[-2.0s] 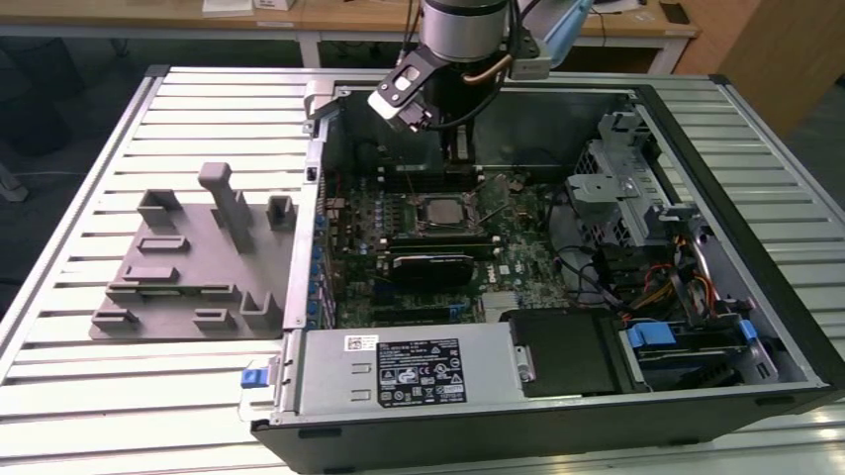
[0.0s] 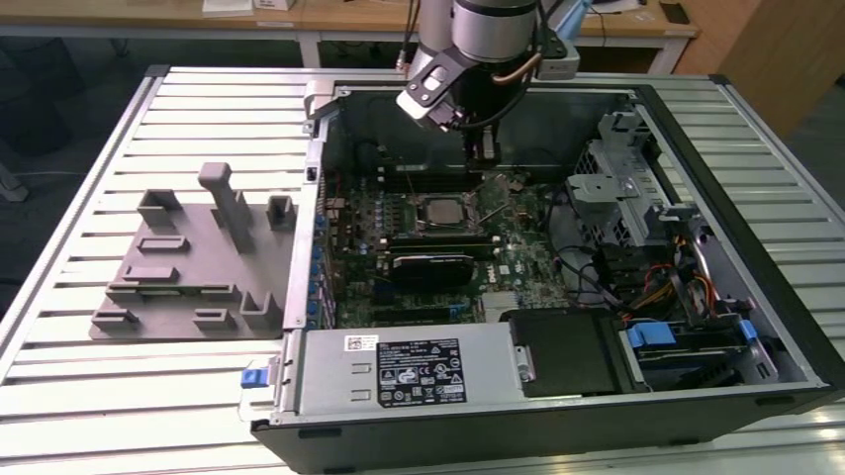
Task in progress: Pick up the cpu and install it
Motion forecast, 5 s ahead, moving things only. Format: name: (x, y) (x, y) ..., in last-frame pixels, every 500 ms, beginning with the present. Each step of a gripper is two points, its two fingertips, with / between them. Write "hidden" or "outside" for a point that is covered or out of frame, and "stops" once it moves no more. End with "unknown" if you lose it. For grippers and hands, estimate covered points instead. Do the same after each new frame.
gripper: (471, 187)/(471, 187) (478, 187)/(478, 187) (484, 187)/(484, 187) (489, 187)/(489, 187) (496, 187)/(496, 186) (503, 187)/(503, 186) (511, 187)/(511, 186) (518, 188)/(517, 187) (520, 192)/(520, 191) stops

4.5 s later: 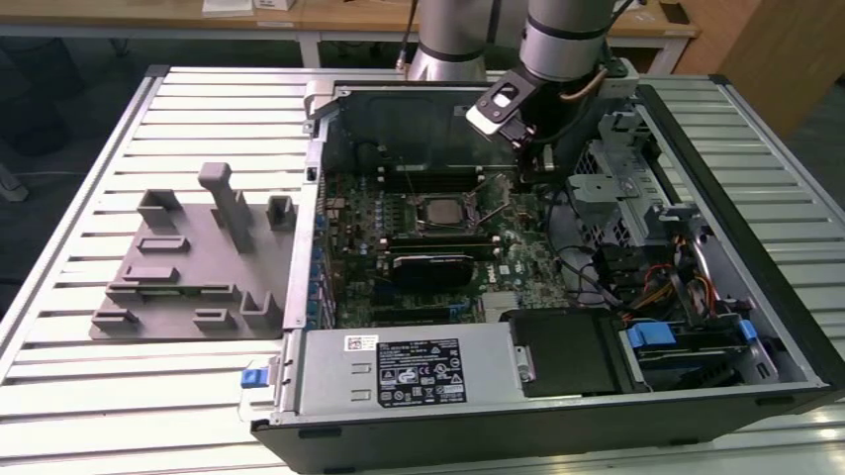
metal CPU socket retention bracket: (488, 199) (488, 199) (488, 199) (485, 198) (481, 197) (470, 200) (460, 203) (450, 206) stops
gripper: (519, 196)/(518, 196) (518, 196)/(518, 196) (515, 197)/(515, 196) (509, 197)/(509, 197) (500, 197)/(500, 197) (490, 197)/(490, 197) (479, 197)/(479, 197) (478, 197)/(478, 197) (477, 197)/(477, 197) (468, 199)/(468, 199) (460, 203)/(460, 203)

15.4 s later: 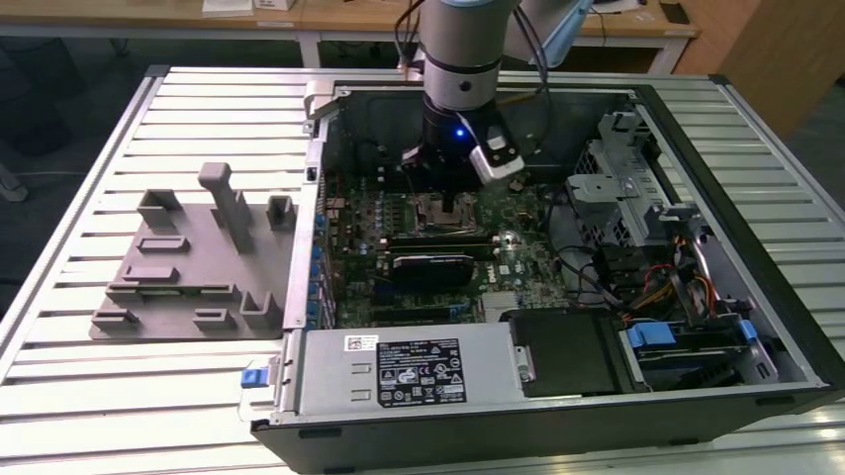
gripper: (446, 213)/(445, 213) (443, 213)/(443, 213) (437, 213)/(436, 213) (428, 214)/(428, 214) stops

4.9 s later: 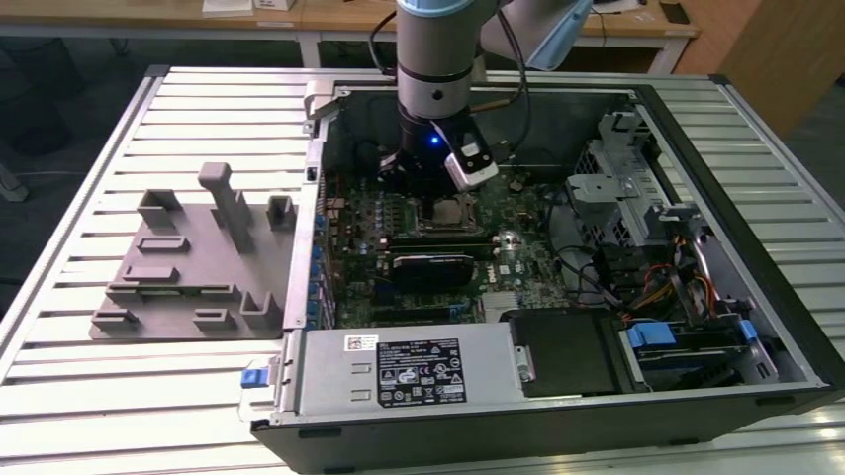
gripper: (426, 218)/(426, 218) (426, 216)/(426, 216) (427, 212)/(426, 212) (427, 207)/(427, 207) (428, 207)/(427, 207) (434, 207)/(433, 207) (445, 207)/(444, 207) stops

